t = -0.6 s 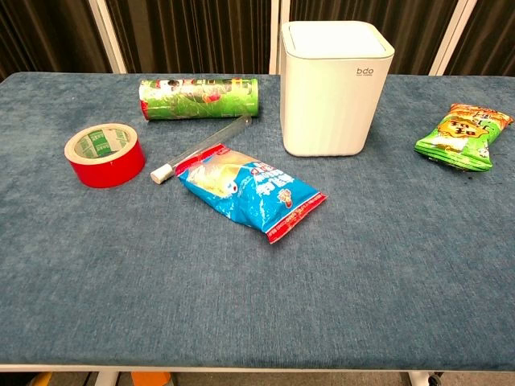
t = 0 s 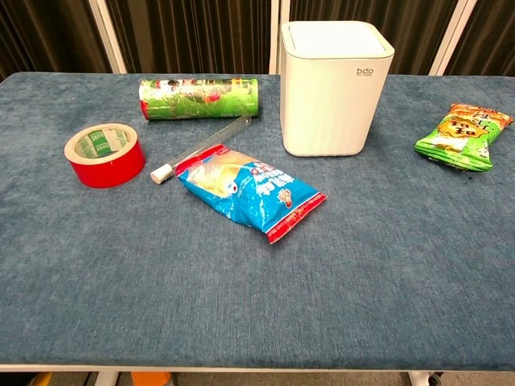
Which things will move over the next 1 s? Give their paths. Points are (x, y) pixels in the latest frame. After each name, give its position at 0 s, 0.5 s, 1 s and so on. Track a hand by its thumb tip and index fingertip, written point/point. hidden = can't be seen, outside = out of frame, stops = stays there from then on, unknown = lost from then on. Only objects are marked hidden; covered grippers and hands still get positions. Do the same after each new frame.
five-fingered robot hand: outside (426, 59)/(380, 14) (392, 70)/(353, 41)

